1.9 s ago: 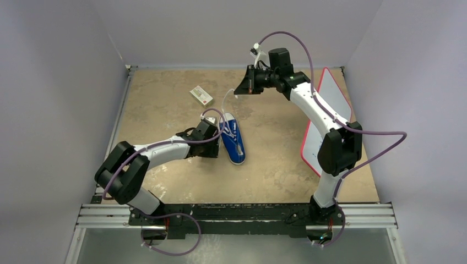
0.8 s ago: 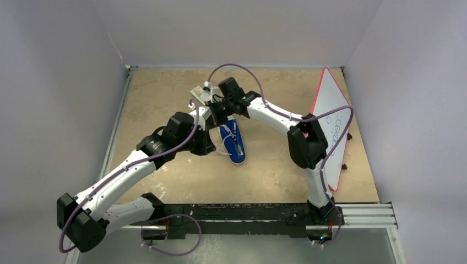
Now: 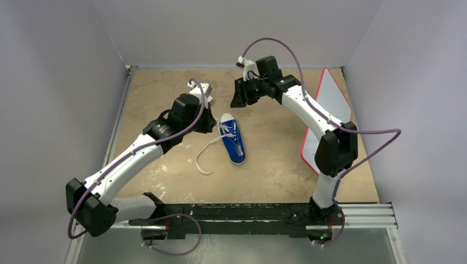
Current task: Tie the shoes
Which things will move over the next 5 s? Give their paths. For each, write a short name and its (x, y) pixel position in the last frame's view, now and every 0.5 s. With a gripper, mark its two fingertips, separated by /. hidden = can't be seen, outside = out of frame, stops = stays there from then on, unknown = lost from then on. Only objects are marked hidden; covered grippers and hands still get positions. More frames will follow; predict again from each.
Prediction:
robot's left gripper: (215, 122)/(216, 122) (205, 141)/(206, 141) (204, 144)/(205, 144) (203, 142)/(204, 143) (208, 127)/(209, 127) (227, 129)/(228, 129) (234, 138)/(235, 138) (237, 140)/(237, 140) stops
robot's right gripper: (230, 107)/(235, 104) (226, 131)/(228, 126) (223, 141)/(225, 136) (228, 136)/(228, 136) (229, 133)/(229, 133) (228, 130)/(228, 130) (230, 128)/(230, 128) (234, 127)/(239, 124) (241, 136)/(245, 127) (231, 148)/(231, 139) (231, 144)/(231, 137)

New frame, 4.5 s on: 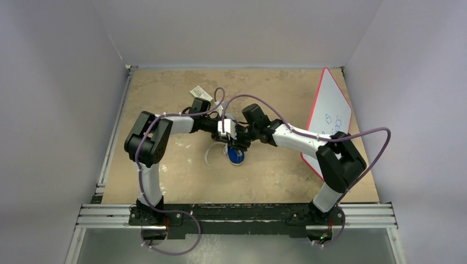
robot's left gripper: (236, 142)/(237, 142) (236, 142)/(236, 142) (235, 140)/(236, 140) (231, 147)/(235, 145) (216, 141)/(224, 140) (217, 150)/(226, 152) (217, 155)/(220, 156) (205, 157)/(206, 157) (195, 144)/(196, 144) (181, 147)/(182, 147) (171, 158)/(172, 158)
robot's right gripper: (231, 148)/(231, 139) (231, 144)/(231, 137) (234, 139)/(234, 137) (236, 140)/(236, 140) (241, 141)/(241, 141) (239, 138)/(239, 138) (240, 136)/(240, 136) (243, 116)/(243, 116) (259, 131)/(259, 131) (265, 124)/(265, 124) (273, 130)/(273, 130)

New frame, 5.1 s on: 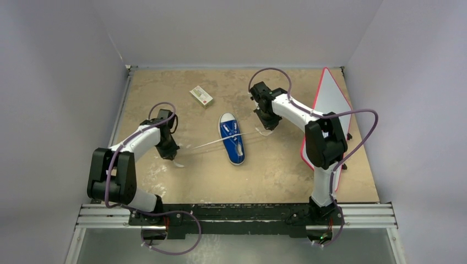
blue sneaker: (232, 139) (232, 139) (232, 139) (232, 139) (221, 143) (221, 143) (221, 142) (223, 139) stops
white shoelace: (224, 139) (224, 139) (223, 141) (223, 141) (215, 144) (215, 144) (215, 144) (215, 141) (216, 139) (218, 138) (220, 138)
robot's left gripper: (171, 158)/(172, 158) (171, 161)/(176, 159) (162, 141)/(175, 135) (178, 139)/(190, 135) (185, 143)/(199, 142) (195, 149)/(206, 151) (204, 148)/(211, 149) (207, 138)/(208, 138) (208, 131)/(209, 131) (206, 148)/(206, 148) (202, 146)/(203, 145)
robot's right gripper: (273, 128)/(273, 128) (268, 130)/(268, 130) (252, 127)/(263, 122) (240, 135)/(251, 130) (230, 134)/(245, 128) (238, 133)/(253, 126) (239, 141)/(247, 136) (244, 140)/(244, 140) (247, 127)/(247, 127) (264, 111)/(264, 111) (281, 124)/(281, 124)

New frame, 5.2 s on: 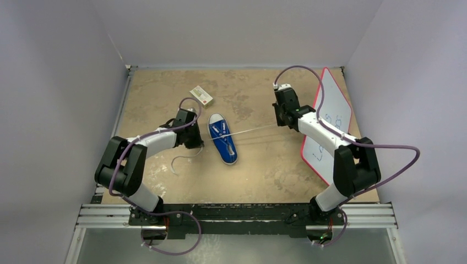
robot's left gripper: (201, 145)/(202, 145) (206, 142)/(207, 141) (217, 121)/(217, 121) (219, 130)/(220, 131) (219, 136)/(220, 136) (221, 141)/(222, 141) (228, 128)/(228, 128) (225, 125)/(226, 126) stops
robot's right gripper: (284, 119)/(284, 119) (268, 110)/(268, 110) (241, 93)/(241, 93) (230, 87)/(230, 87) (196, 117)/(196, 117) (208, 121)/(215, 124) (233, 127)/(237, 126) (217, 150)/(219, 136) (204, 144)/(203, 131) (203, 145)/(202, 132) (203, 141)/(203, 141)

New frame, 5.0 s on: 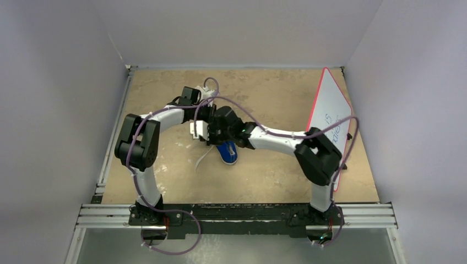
white shoelace: (214, 141) (218, 142) (223, 144) stops
robot's left gripper: (223, 128)/(223, 128) (223, 129)/(224, 129) (224, 129)/(224, 129) (222, 130)/(222, 130) (220, 135)/(220, 135) (217, 137)/(217, 137) (215, 148)/(215, 148) (207, 143)/(212, 143) (212, 137)/(221, 137) (217, 137)/(223, 138) (220, 138)/(224, 138)
robot's right gripper: (203, 140)/(203, 140) (224, 144)/(224, 144) (237, 157)/(239, 153) (232, 153)/(239, 146) (231, 149)/(235, 145) (232, 145)/(232, 145) (227, 135)/(227, 135) (226, 144)/(226, 144) (227, 144)/(227, 144) (226, 144)/(226, 144) (225, 140)/(225, 140)

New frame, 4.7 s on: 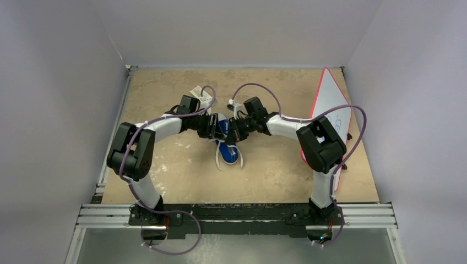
robot's left gripper: (218, 138)/(225, 138) (221, 139)/(223, 139) (221, 140)/(221, 140) (221, 139)/(222, 139) (221, 139)/(222, 139) (221, 139)/(222, 139) (223, 136)/(223, 136) (225, 133)/(225, 133) (227, 134)/(227, 134) stops
robot's right gripper: (225, 143)/(225, 143) (224, 139)/(224, 139) (225, 135)/(228, 134) (224, 133)/(227, 132) (224, 133)/(226, 131) (221, 134)/(224, 132) (224, 133)/(224, 133) (222, 133)/(222, 133) (220, 131)/(220, 131) (219, 133)/(219, 133) (220, 132)/(224, 131)

